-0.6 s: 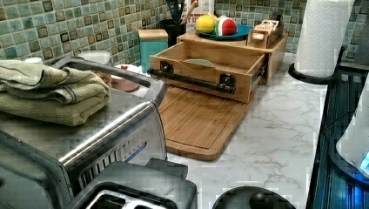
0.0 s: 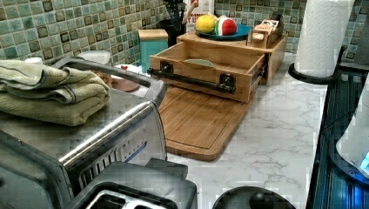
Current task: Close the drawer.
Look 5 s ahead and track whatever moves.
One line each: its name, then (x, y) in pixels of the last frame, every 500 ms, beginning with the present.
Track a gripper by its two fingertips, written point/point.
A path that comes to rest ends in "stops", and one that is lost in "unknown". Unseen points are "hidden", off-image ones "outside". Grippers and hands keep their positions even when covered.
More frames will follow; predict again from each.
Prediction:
wooden drawer with black handle: (209, 70) (209, 70) (209, 70) (209, 70) (209, 70) (209, 70) (209, 70) (210, 69) (212, 67) (221, 61) (231, 53)
black robot gripper: (179, 25)/(176, 23) (173, 40)/(170, 38) (167, 56)/(164, 54) (174, 73)/(171, 72) (165, 83)/(163, 81) (167, 84)/(164, 83) (175, 91)/(171, 89) (186, 93)/(182, 91) (195, 94)/(191, 92) (206, 82)/(203, 82) (219, 70)/(216, 69)

